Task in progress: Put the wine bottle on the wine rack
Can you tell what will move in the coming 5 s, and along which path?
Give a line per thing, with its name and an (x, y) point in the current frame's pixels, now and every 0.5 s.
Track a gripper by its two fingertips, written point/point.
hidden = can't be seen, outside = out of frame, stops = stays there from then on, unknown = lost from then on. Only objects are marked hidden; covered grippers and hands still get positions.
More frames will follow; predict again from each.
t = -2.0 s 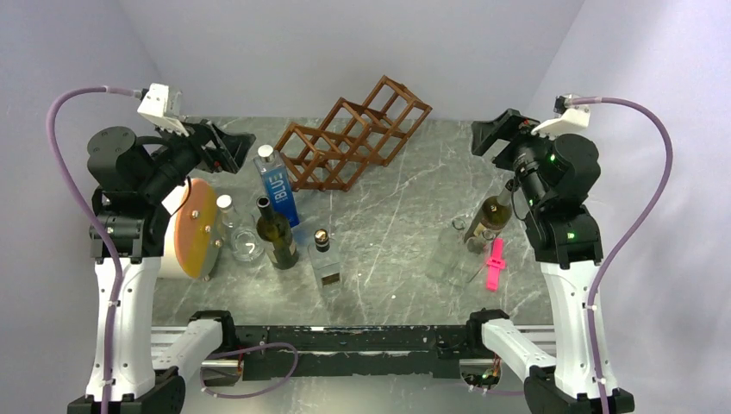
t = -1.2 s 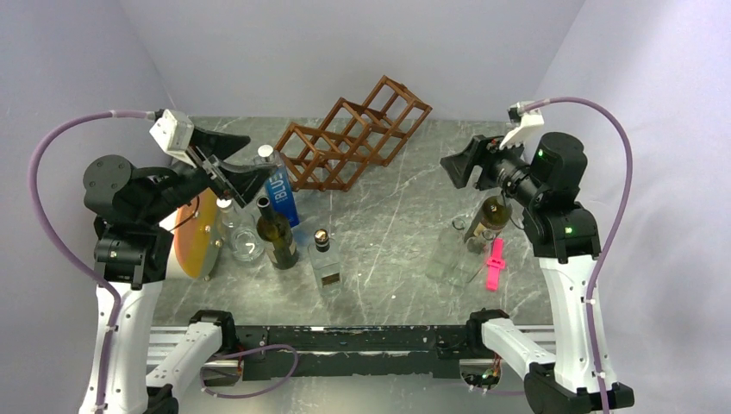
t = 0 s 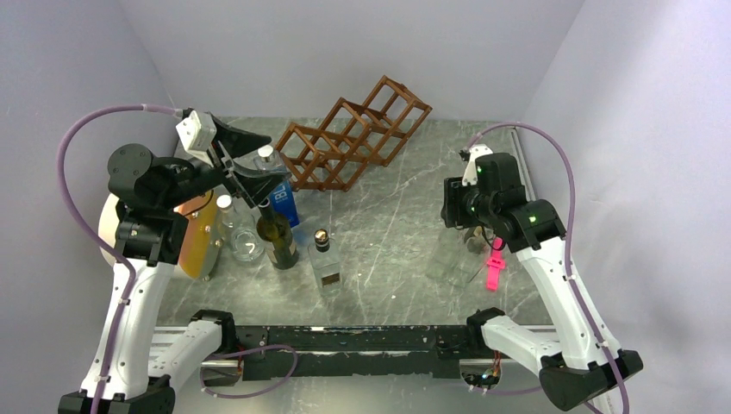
clear glass bottle: (445, 252) (445, 252) (445, 252) (445, 252) (443, 251) (433, 240) (418, 222) (401, 202) (393, 191) (392, 188) (390, 183)
robot's left gripper: (270, 138)/(290, 170) (267, 134)/(288, 163) (266, 130)/(287, 160) (265, 129)/(286, 160) (264, 129)/(286, 160) (267, 125)/(288, 155) (332, 132)/(342, 163) (376, 173)/(388, 202) (389, 177)/(401, 203) (401, 186)/(404, 214) (403, 194)/(403, 213)
robot's right gripper: (443, 213)/(463, 210) (444, 214)/(460, 212) (438, 207)/(456, 207) (438, 209)/(459, 210) (432, 212)/(448, 212) (432, 205)/(441, 204) (422, 178)/(431, 179) (417, 162)/(426, 162) (412, 149)/(420, 150) (407, 145)/(414, 145) (404, 141)/(424, 141)

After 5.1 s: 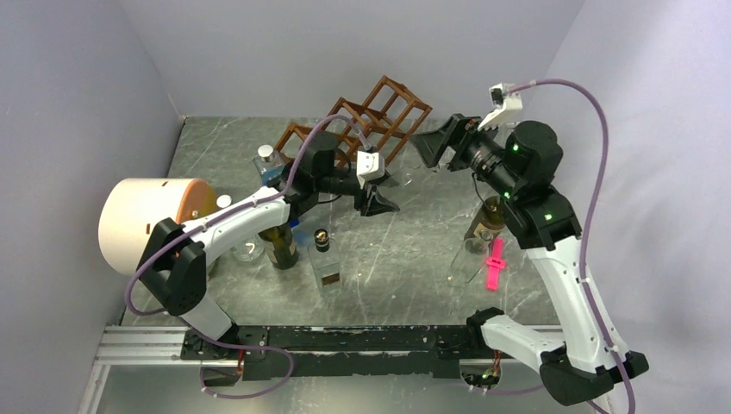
clear glass bottle: (389, 182) (384, 153) (388, 131) (387, 127) (393, 126) (398, 125) (399, 141) (393, 163) (379, 184) (368, 184) (356, 181)
robot's left gripper: (400, 188)/(400, 209) (396, 130)/(395, 155) (395, 117)/(391, 138) (397, 118)/(392, 138) (399, 121)/(393, 141) (401, 111)/(393, 145) (354, 97)/(374, 140) (310, 96)/(348, 118) (291, 115)/(328, 130) (299, 125)/(333, 141) (299, 119)/(334, 136)
robot's right gripper: (412, 135)/(440, 132) (417, 155)/(447, 143) (406, 161)/(433, 148) (394, 155)/(418, 144) (391, 154)/(412, 144) (398, 152)/(416, 146) (407, 164)/(426, 160) (398, 185)/(416, 180) (385, 202)/(402, 196) (375, 207)/(391, 201) (363, 200)/(379, 195)

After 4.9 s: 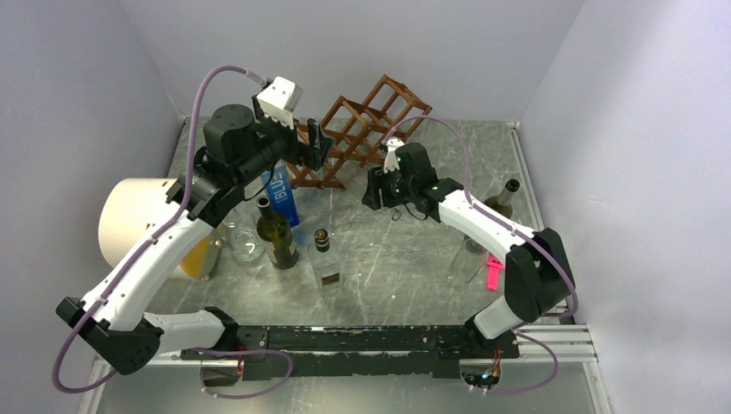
clear glass bottle: (359, 182) (347, 178) (338, 173) (332, 170) (325, 165) stops
robot's left gripper: (299, 122)/(333, 139) (302, 119)/(337, 135) (304, 119)/(338, 136) (302, 118)/(336, 134) (303, 118)/(336, 135) (301, 117)/(335, 134) (300, 117)/(333, 134) (295, 119)/(329, 137) (303, 141)/(332, 165) (308, 146)/(334, 173) (310, 148)/(335, 177)
robot's right gripper: (365, 200)/(381, 195) (354, 198)/(369, 193) (345, 193)/(361, 188) (339, 188)/(354, 183) (332, 180)/(347, 175) (330, 179)/(351, 172) (330, 174)/(354, 165) (341, 162)/(366, 155) (405, 139)/(438, 139) (462, 163)/(496, 175) (480, 199)/(506, 214)

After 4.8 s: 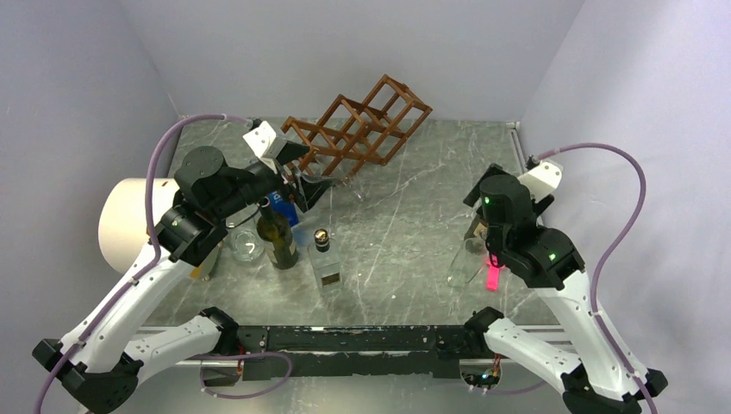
clear glass bottle: (468, 261) (466, 261) (458, 257) (439, 225) (406, 206) (379, 197) (374, 192) (370, 184) (366, 176) (379, 170) (385, 164)
robot's left gripper: (309, 148)/(335, 177) (312, 149)/(336, 179) (313, 149)/(337, 179) (326, 147)/(346, 178) (365, 163)/(381, 192) (378, 186)/(391, 217) (382, 183)/(397, 214) (387, 178)/(396, 199) (381, 161)/(389, 185) (394, 143)/(394, 168) (396, 148)/(392, 171)
robot's right gripper: (481, 185)/(512, 202) (477, 211)/(495, 221) (479, 215)/(488, 220) (449, 186)/(459, 188) (420, 160)/(430, 160) (401, 161)/(410, 159) (399, 150)/(408, 149) (403, 130)/(411, 130) (410, 130)/(440, 124) (404, 159)/(435, 146) (395, 173)/(423, 159)

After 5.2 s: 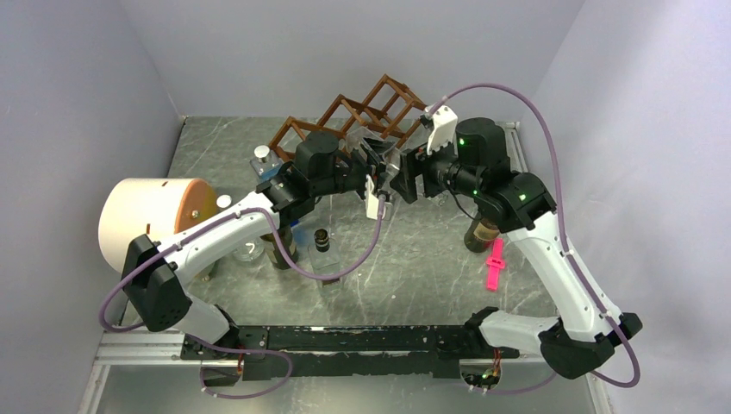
clear glass bottle: (385, 161) (387, 158) (401, 143) (401, 151) (396, 159) (390, 159) (385, 155) (378, 150) (371, 145) (365, 140) (361, 136)
robot's left gripper: (396, 148)/(392, 170) (396, 148)/(392, 170) (389, 128)/(391, 164) (344, 104)/(373, 135) (317, 107)/(353, 127) (316, 123)/(350, 144) (320, 122)/(354, 143) (324, 122)/(357, 144) stops
robot's right gripper: (392, 182)/(417, 168) (395, 182)/(413, 173) (408, 170)/(429, 164) (410, 185)/(430, 181) (406, 188)/(425, 185) (397, 188)/(414, 186) (395, 178)/(412, 177) (389, 175)/(405, 173) (380, 169)/(395, 165) (374, 161)/(388, 158) (371, 155)/(385, 152)

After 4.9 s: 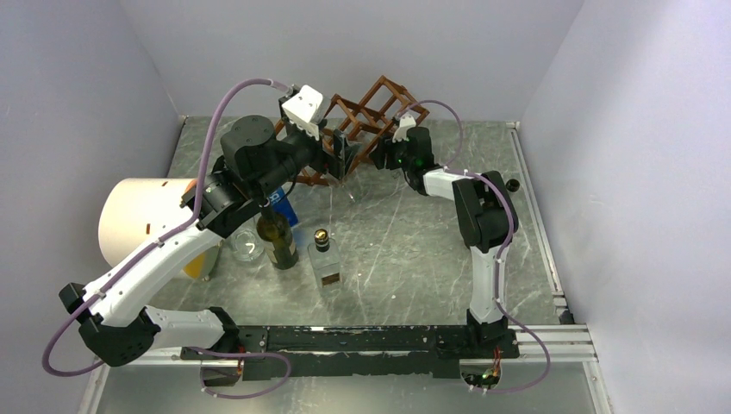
square clear bottle with gold cap: (327, 263) (327, 263) (327, 263) (327, 263) (327, 263) (327, 263) (325, 263) (346, 226) (369, 199) (390, 180) (393, 177)
robot's left gripper: (328, 122)/(361, 144) (327, 121)/(359, 143) (320, 121)/(354, 143) (302, 138)/(336, 158) (276, 163)/(307, 180) (274, 168)/(305, 179) (267, 167)/(301, 177) (280, 169)/(316, 181) (325, 176)/(355, 193) (358, 184)/(381, 206) (371, 179)/(391, 202)
robot's right gripper: (371, 155)/(385, 152) (367, 155)/(391, 150) (376, 143)/(401, 139) (363, 171)/(384, 159) (335, 225)/(347, 198) (319, 252)/(327, 225) (311, 244)/(313, 237) (328, 215)/(333, 206) (374, 161)/(382, 156) (398, 140)/(407, 139) (405, 139)/(414, 140)

